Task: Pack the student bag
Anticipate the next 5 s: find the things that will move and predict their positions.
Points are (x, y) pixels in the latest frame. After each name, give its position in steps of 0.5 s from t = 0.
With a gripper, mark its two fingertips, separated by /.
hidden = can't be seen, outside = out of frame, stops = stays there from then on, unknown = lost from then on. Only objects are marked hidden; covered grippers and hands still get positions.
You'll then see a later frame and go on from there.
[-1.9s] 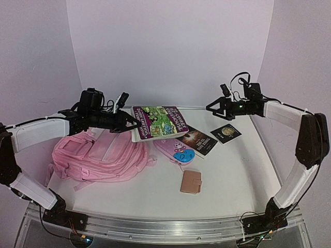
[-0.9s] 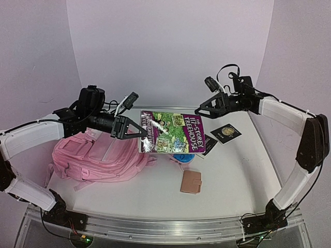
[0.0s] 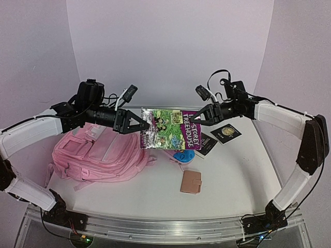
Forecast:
purple and green Treehouse book: (171, 129) (173, 126) (172, 127) (170, 126) (170, 129) (179, 135) (181, 138) (178, 137) (171, 139) (146, 145) (121, 147)
pink backpack: (100, 154) (100, 154) (100, 154) (100, 154) (100, 154) (100, 154) (100, 154) (100, 154) (101, 152) (108, 153) (108, 153)
left gripper: (149, 126)/(147, 128) (149, 122)/(147, 125) (152, 125)/(150, 128) (150, 125)/(148, 127) (146, 120)/(145, 122) (145, 134)/(139, 137) (145, 153)/(141, 154) (140, 152)/(136, 153) (136, 141)/(131, 142) (129, 131)/(125, 131) (129, 131)/(125, 131)
right gripper: (189, 118)/(193, 122) (192, 116)/(195, 119) (193, 114)/(199, 120) (190, 121)/(194, 126) (187, 129)/(190, 132) (192, 135)/(196, 139) (194, 138)/(198, 142) (191, 137)/(195, 141) (186, 138)/(189, 143) (159, 144)/(164, 151) (131, 147)/(138, 154)

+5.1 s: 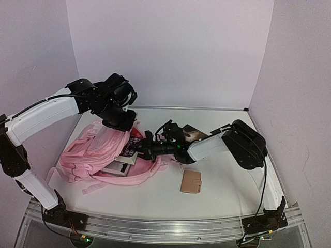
purple and green Treehouse book: (119, 147) (118, 150) (117, 152) (111, 150) (107, 150) hidden hidden hidden hidden hidden hidden
pink backpack: (108, 153) (108, 153) (108, 153) (108, 153) (108, 153) (107, 154) (106, 155) (105, 154) (105, 154) (103, 156) (92, 165)
left gripper: (129, 131)/(125, 131) (129, 131)/(125, 132) (129, 132)/(125, 132) (128, 132)/(124, 132) (127, 134)/(123, 134) (131, 140)/(127, 141) (150, 140)/(143, 141) (165, 127)/(158, 129) (170, 130)/(164, 132) (170, 132)/(164, 134) (148, 125)/(141, 129)
right gripper: (130, 147)/(137, 156) (132, 152)/(137, 160) (134, 156)/(138, 164) (128, 149)/(133, 153) (124, 154)/(127, 157) (144, 139)/(150, 147) (184, 134)/(191, 142) (212, 139)/(218, 148) (210, 142)/(216, 151) (202, 141)/(208, 148) (166, 119)/(174, 124)

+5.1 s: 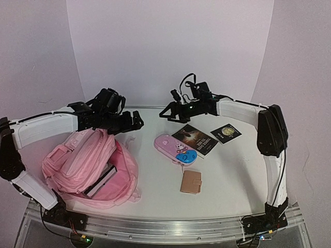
pink backpack: (90, 167) (90, 170) (90, 170) (90, 170) (95, 164) (107, 150) (112, 143) (112, 143) (112, 143) (110, 145) (108, 147)
pink and blue pencil case: (175, 149) (175, 149) (175, 149) (175, 149) (175, 149) (175, 149) (175, 149) (175, 149) (175, 150) (176, 145) (178, 139)
left gripper: (143, 124)/(137, 129) (138, 123)/(131, 128) (108, 147)/(101, 151) (98, 153)/(89, 160) (98, 150)/(89, 158) (113, 135)/(105, 141) (135, 130)/(127, 134) (157, 132)/(149, 134) (172, 134)/(165, 135) (164, 138)/(157, 138) (155, 141)/(148, 141)
right gripper: (159, 115)/(168, 119) (152, 126)/(160, 130) (142, 132)/(151, 136) (128, 150)/(138, 152) (128, 161)/(137, 164) (136, 149)/(144, 152) (149, 123)/(157, 128) (174, 141)/(183, 147) (190, 155)/(200, 160) (190, 149)/(198, 154) (192, 142)/(198, 147)

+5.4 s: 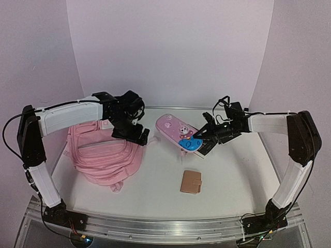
pink backpack: (105, 149) (105, 149) (105, 149) (106, 147) (109, 146) (112, 146) (114, 146) stops
pink and blue pencil case: (179, 133) (177, 143) (175, 145) (175, 145) (164, 145) (147, 141) (134, 134) (132, 133) (130, 134) stops
left gripper: (146, 144)/(140, 144) (135, 160)/(127, 169) (126, 165)/(116, 175) (128, 164)/(121, 169) (129, 151)/(126, 152) (129, 144)/(126, 145) (130, 141)/(127, 143) (131, 142)/(128, 143) (130, 142)/(127, 144) (130, 145)/(127, 146) (130, 149)/(127, 150)
right gripper: (193, 136)/(197, 140) (191, 145)/(195, 149) (189, 147)/(194, 151) (189, 147)/(193, 151) (178, 147)/(183, 151) (161, 142)/(167, 148) (148, 133)/(155, 140) (145, 134)/(153, 141) (149, 139)/(154, 144) (149, 139)/(154, 143) (148, 137)/(156, 141)

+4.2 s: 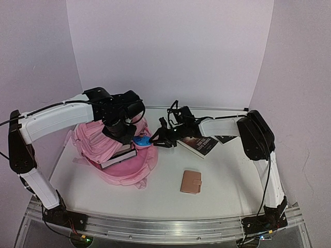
pink backpack: (115, 147) (115, 147) (115, 147) (116, 147) (118, 145) (119, 142) stops
left gripper: (130, 142)/(127, 144) (130, 146)/(127, 148) (131, 150)/(127, 152) (129, 150)/(123, 153) (119, 145)/(112, 147) (116, 138)/(109, 140) (118, 138)/(111, 139) (122, 136)/(115, 137) (129, 139)/(122, 140) (139, 150)/(133, 152) (138, 165)/(133, 168)
right gripper: (149, 141)/(154, 144) (149, 138)/(155, 142) (149, 135)/(157, 140) (152, 136)/(159, 141) (146, 152)/(153, 155) (153, 149)/(158, 151) (162, 139)/(164, 140) (157, 143)/(159, 144) (157, 144)/(159, 145) stops

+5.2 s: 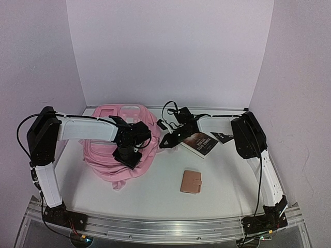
left gripper: (136, 166)/(132, 169) (138, 163)/(134, 164) (139, 157)/(135, 159) (140, 151)/(136, 154) (154, 165)/(151, 166) (152, 166)/(149, 167) (149, 163)/(146, 165) (146, 161)/(144, 163) (149, 164)/(146, 165) (145, 168)/(143, 170) (148, 166)/(145, 168)
right gripper: (159, 146)/(161, 148) (155, 155)/(156, 157) (155, 152)/(159, 154) (156, 148)/(162, 150) (153, 141)/(160, 145) (152, 144)/(157, 150) (150, 145)/(156, 151) (149, 147)/(154, 152) (147, 152)/(151, 157) (146, 155)/(149, 158) (146, 155)/(148, 158)

